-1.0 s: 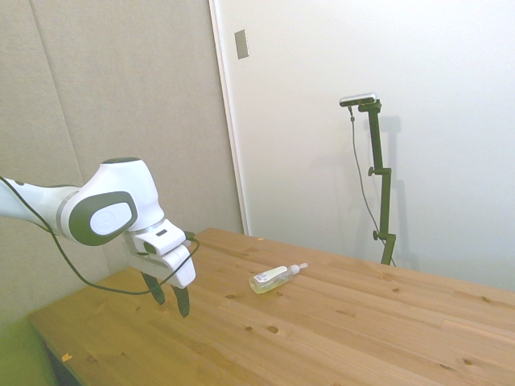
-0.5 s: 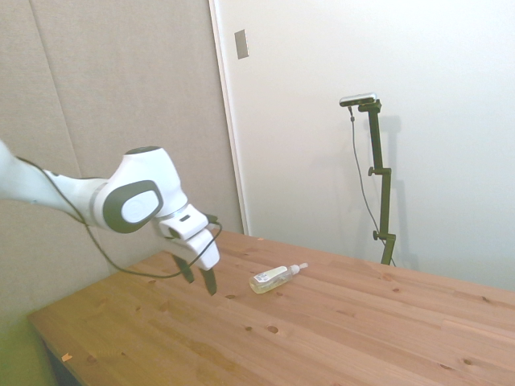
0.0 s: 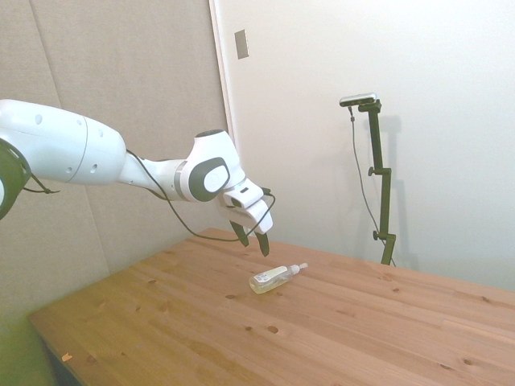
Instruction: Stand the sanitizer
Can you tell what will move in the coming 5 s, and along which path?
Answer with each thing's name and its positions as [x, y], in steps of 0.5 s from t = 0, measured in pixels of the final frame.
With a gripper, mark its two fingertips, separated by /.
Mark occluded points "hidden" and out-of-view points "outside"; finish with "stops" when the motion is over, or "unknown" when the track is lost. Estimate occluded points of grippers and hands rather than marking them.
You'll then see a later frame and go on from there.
clear sanitizer pump bottle: [275, 278] [275, 278] [275, 278] [275, 278] [275, 278] [276, 279] [279, 278] [284, 261] [282, 253] [283, 249] [286, 247]
gripper: [266, 252]/[249, 243] [295, 254]/[279, 244] [304, 265]/[288, 255] [308, 272]/[292, 261] [310, 274]/[295, 264] [307, 274]/[298, 267] [306, 267]/[305, 266] [309, 239]/[309, 238] [299, 225]/[299, 225] [293, 221]/[293, 221] [288, 220]/[287, 220]

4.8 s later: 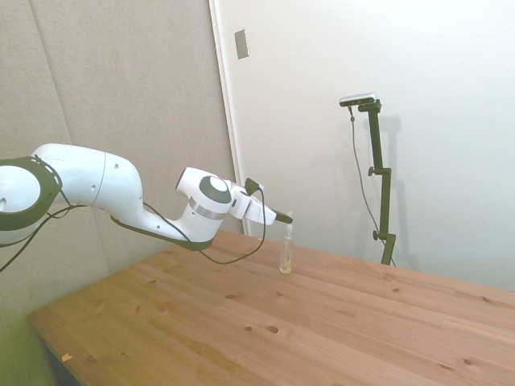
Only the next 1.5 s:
gripper: [289, 219]/[289, 219] [287, 220]/[286, 220] [285, 225]/[282, 222] [284, 232]/[277, 225]

